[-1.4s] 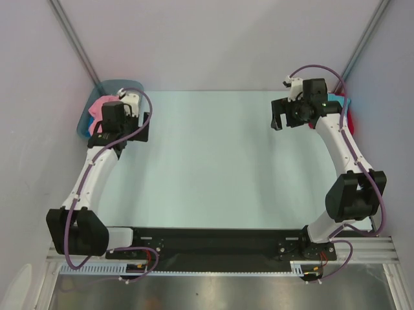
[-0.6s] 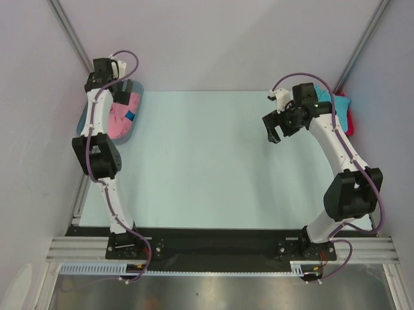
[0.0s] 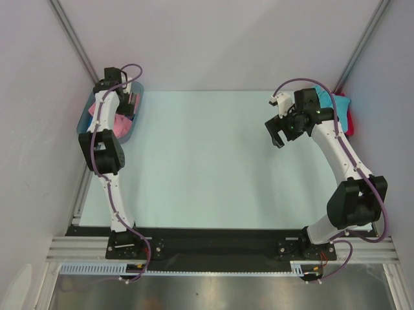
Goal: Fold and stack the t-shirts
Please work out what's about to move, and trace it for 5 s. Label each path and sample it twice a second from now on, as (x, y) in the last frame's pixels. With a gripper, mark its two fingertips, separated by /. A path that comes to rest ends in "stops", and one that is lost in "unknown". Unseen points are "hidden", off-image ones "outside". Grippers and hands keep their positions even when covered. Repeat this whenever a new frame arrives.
pink t-shirt: (113, 115) (113, 115) (113, 115) (124, 122) (153, 142) (181, 162) (180, 140) (180, 121) (194, 126) (193, 135) (191, 140)
robot's left gripper: (112, 115)/(129, 118) (114, 122)/(124, 123) (119, 125)/(119, 125) (116, 107)/(116, 107) (157, 82)/(157, 82) (165, 116)/(165, 116) (166, 113)/(166, 113) (170, 57)/(170, 57) (181, 69)/(181, 69) (159, 121)/(173, 138) (121, 114)/(138, 129)
robot's right gripper: (273, 143)/(290, 131) (273, 143)/(290, 131) (273, 143)/(290, 130) (272, 145)/(289, 132) (265, 149)/(281, 135) (269, 145)/(285, 130) (270, 144)/(286, 129) (270, 143)/(286, 128) (270, 145)/(286, 130) (268, 146)/(284, 132) (260, 138)/(278, 131)

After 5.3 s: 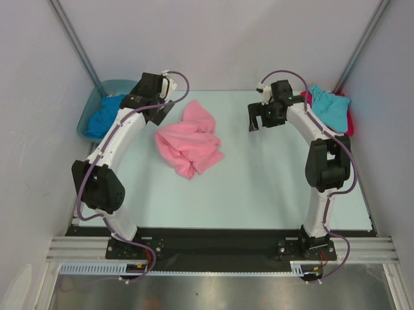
pink t-shirt: (191, 140) (191, 140) (191, 140) (191, 140) (190, 140) (190, 140) (190, 140) (190, 140) (190, 140) (188, 139) (212, 136)
robot's left gripper: (135, 102)/(154, 116) (178, 123)/(185, 145) (186, 135)/(185, 155) (186, 145)/(184, 156) (185, 128)/(186, 146) (148, 91)/(166, 106) (114, 101)/(136, 112) (113, 103)/(135, 114) (113, 103)/(135, 113) (115, 104)/(137, 114) (120, 104)/(142, 114)
robot's right gripper: (250, 130)/(267, 127) (252, 135)/(270, 129) (261, 132)/(280, 124) (261, 135)/(280, 128) (248, 147)/(265, 137) (226, 160)/(238, 143) (207, 173)/(214, 154) (194, 174)/(200, 155) (198, 173)/(201, 163) (210, 154)/(210, 154) (266, 109)/(266, 109)

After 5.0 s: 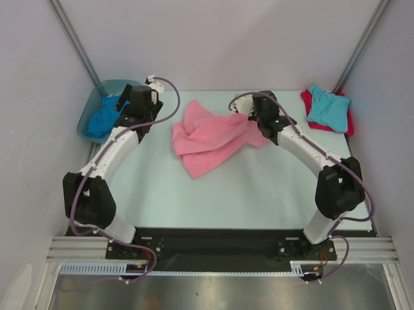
pink t-shirt: (214, 136) (220, 137) (223, 137) (223, 137) (223, 137) (223, 137) (223, 136) (223, 132) (224, 130) stops
robot's left gripper: (121, 104)/(142, 114) (125, 98)/(146, 108) (162, 128)/(171, 148) (191, 151)/(188, 172) (201, 167)/(195, 187) (208, 155)/(205, 172) (204, 161)/(204, 161) (182, 107)/(182, 107) (169, 115)/(169, 115) (166, 108)/(166, 108) (165, 107)/(165, 107)
robot's right gripper: (271, 108)/(271, 108) (282, 123)/(289, 108) (268, 134)/(275, 116) (273, 137)/(281, 119) (273, 137)/(280, 119) (272, 136)/(280, 118) (270, 133)/(278, 116) (270, 132)/(278, 115) (266, 149)/(274, 131) (259, 179)/(264, 160) (254, 174)/(260, 156)

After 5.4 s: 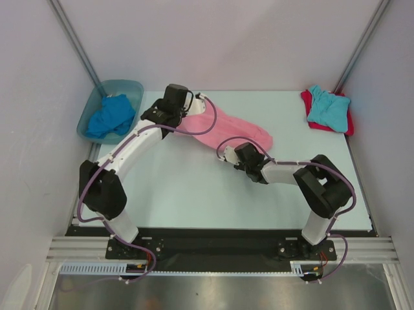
pink t-shirt: (223, 129) (223, 128) (224, 121) (228, 111) (230, 97) (227, 103) (224, 101) (222, 94) (216, 78) (217, 109) (218, 146)
robot's left gripper: (162, 104)/(162, 104) (162, 104)/(162, 104) (165, 105)/(165, 105) (165, 101)/(165, 101) (152, 54)/(152, 54) (151, 72)/(151, 72) (143, 102)/(143, 102) (146, 56)/(146, 56) (101, 4)/(101, 4) (152, 141)/(152, 141) (150, 167)/(150, 172)
robot's right gripper: (255, 162)/(257, 156) (263, 148)/(263, 148) (300, 107)/(300, 107) (309, 97)/(309, 97) (330, 60)/(330, 60) (325, 66)/(325, 66) (306, 104)/(306, 104) (299, 72)/(299, 72) (336, 16)/(336, 16) (288, 140)/(288, 140) (287, 166)/(287, 165)

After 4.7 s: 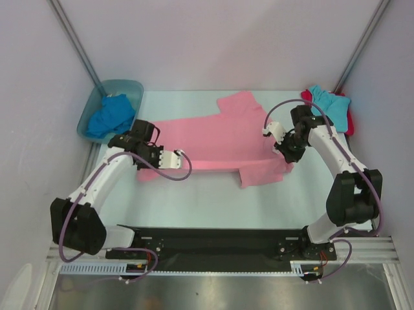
robot's left gripper: (151, 163)/(151, 163) (149, 160)/(147, 181) (148, 144)/(150, 167) (155, 173)/(152, 195) (152, 184)/(149, 205) (150, 183)/(148, 204) (150, 189)/(149, 193) (148, 168)/(148, 168) (146, 146)/(146, 146) (145, 144)/(145, 144) (144, 143)/(144, 143)
robot's right gripper: (287, 161)/(287, 161) (286, 173)/(294, 159) (277, 175)/(282, 157) (278, 163)/(284, 145) (280, 156)/(286, 139) (282, 154)/(288, 136) (284, 153)/(291, 136) (282, 161)/(288, 143) (274, 193)/(274, 175) (266, 196)/(266, 180) (261, 189)/(261, 186)

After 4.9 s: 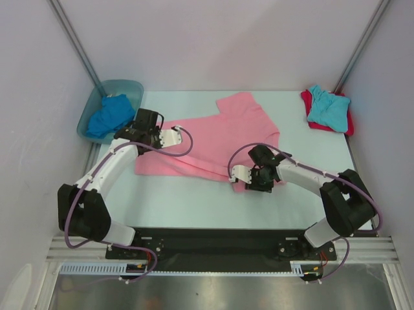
robot's left gripper: (144, 143)/(144, 143) (144, 143)/(144, 143) (145, 143)/(145, 143) (146, 143)/(146, 143) (146, 143)/(146, 143) (147, 139)/(147, 139) (147, 140)/(147, 140) (147, 140)/(147, 140) (147, 140)/(147, 140) (146, 145)/(146, 145) (143, 153)/(143, 153)
robot's right gripper: (261, 191)/(261, 185) (261, 184)/(261, 184) (267, 155)/(267, 155) (268, 158)/(270, 148) (277, 186)/(278, 177) (275, 182)/(277, 174) (274, 175)/(274, 175) (278, 168)/(278, 168) (284, 161)/(284, 161) (288, 152)/(288, 152) (294, 144)/(294, 144)

